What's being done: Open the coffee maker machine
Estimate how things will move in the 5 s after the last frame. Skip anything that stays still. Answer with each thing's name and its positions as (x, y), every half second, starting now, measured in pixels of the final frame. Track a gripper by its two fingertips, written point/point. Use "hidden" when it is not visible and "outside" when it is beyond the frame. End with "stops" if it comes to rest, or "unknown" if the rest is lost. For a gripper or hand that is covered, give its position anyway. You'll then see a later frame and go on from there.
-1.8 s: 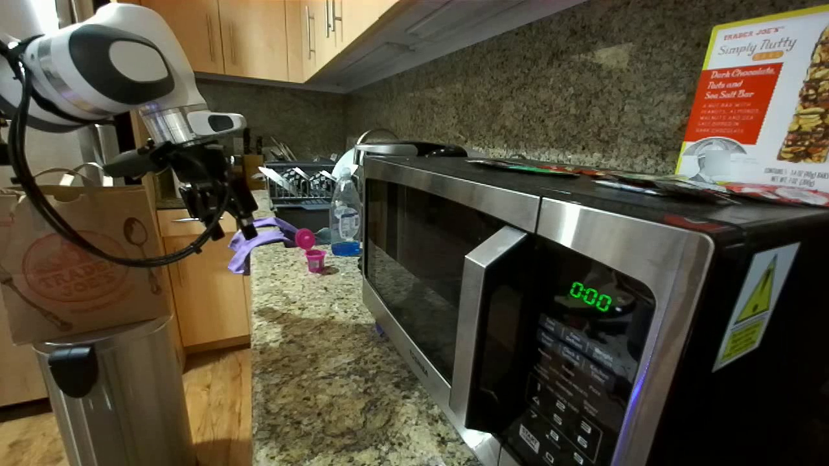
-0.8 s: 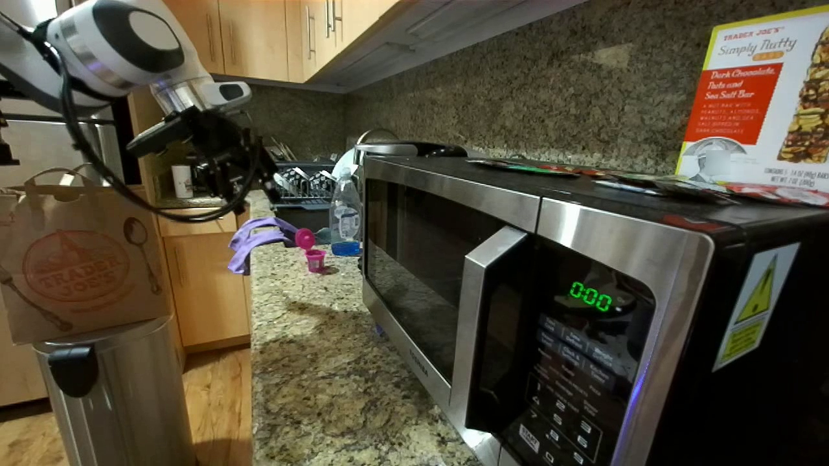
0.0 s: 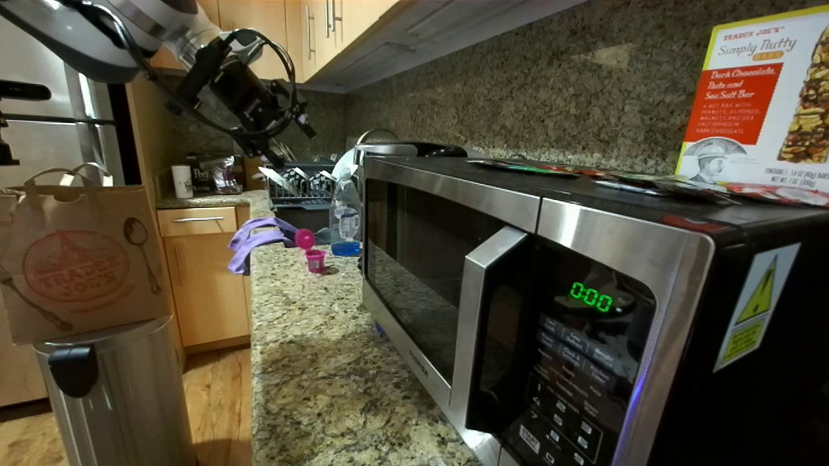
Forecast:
gripper: (313, 138)/(285, 166) (375, 96)/(346, 137) (364, 104)/(339, 140) (365, 113)/(342, 148) (364, 113)/(341, 148) (362, 116)/(340, 151) (369, 118)/(352, 153) (377, 126)/(360, 163) (381, 101)/(372, 143) (377, 95)/(371, 139) (364, 75)/(364, 121)

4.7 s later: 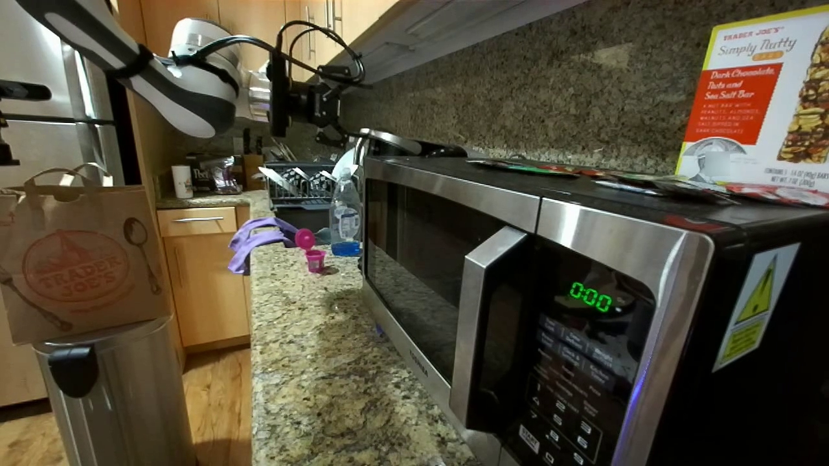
gripper: (372, 89)/(368, 133) (358, 64)/(361, 111) (350, 106)/(351, 149) (349, 111)/(349, 153) (341, 104)/(335, 145) (321, 60)/(306, 100) (330, 54)/(316, 97) (349, 41)/(336, 88) (360, 76)/(346, 117) (372, 88)/(359, 130) (367, 96)/(363, 137)

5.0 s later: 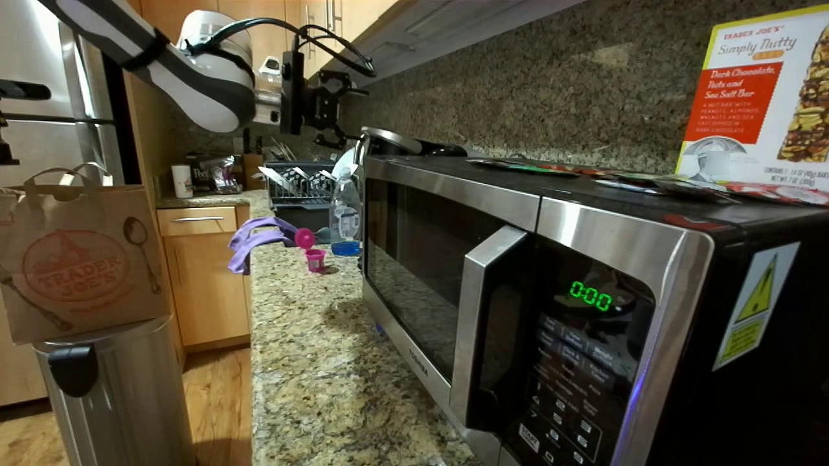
gripper: (367, 96)/(363, 137) (367, 89)/(367, 131) (364, 79)/(372, 121) (357, 65)/(373, 108) outside outside outside outside outside/(317, 49) (310, 116)/(280, 155) (252, 135)/(205, 169)

